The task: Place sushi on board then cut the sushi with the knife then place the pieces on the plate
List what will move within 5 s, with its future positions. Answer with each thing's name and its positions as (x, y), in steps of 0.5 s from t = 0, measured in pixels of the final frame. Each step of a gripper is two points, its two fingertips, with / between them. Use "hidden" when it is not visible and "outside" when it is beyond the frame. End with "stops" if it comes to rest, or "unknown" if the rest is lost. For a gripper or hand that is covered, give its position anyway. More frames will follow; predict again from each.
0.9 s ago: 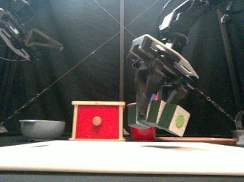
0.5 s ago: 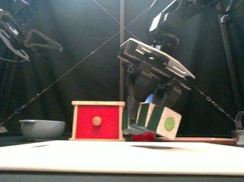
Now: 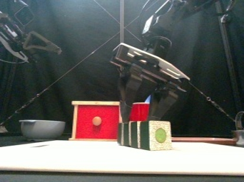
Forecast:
robot's left gripper: (53, 46)/(53, 46) (53, 47)/(53, 47) (53, 47)/(53, 47) (53, 47)/(53, 47) (53, 48)/(53, 48) (53, 48)/(53, 48) (54, 49)/(54, 49) (54, 49)/(54, 49) (55, 50)/(54, 50) (55, 50)/(55, 50) (54, 52)/(54, 52)
robot's right gripper: (123, 110)/(149, 120) (121, 108)/(150, 119) (115, 91)/(134, 101) (103, 84)/(115, 92) (104, 80)/(112, 89) (117, 63)/(121, 73) (131, 60)/(134, 69) (144, 66)/(149, 73) (153, 77)/(162, 85) (152, 70)/(162, 78) (152, 74)/(162, 82)

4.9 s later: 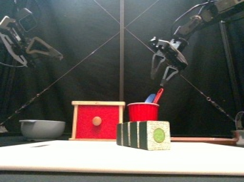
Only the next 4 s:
robot's left gripper: (55, 52)/(55, 52) (54, 53)/(54, 53) (53, 54)/(53, 54) (52, 56)/(52, 55) (52, 56)/(52, 56) (51, 58)/(51, 58) (51, 58)/(51, 58) stops
robot's right gripper: (152, 74)/(162, 81) (155, 75)/(165, 84) (152, 82)/(161, 89) (149, 87)/(158, 95) (149, 89)/(158, 97) (151, 91)/(160, 98) (151, 91)/(160, 99) (149, 93)/(157, 99) (151, 93)/(158, 99)

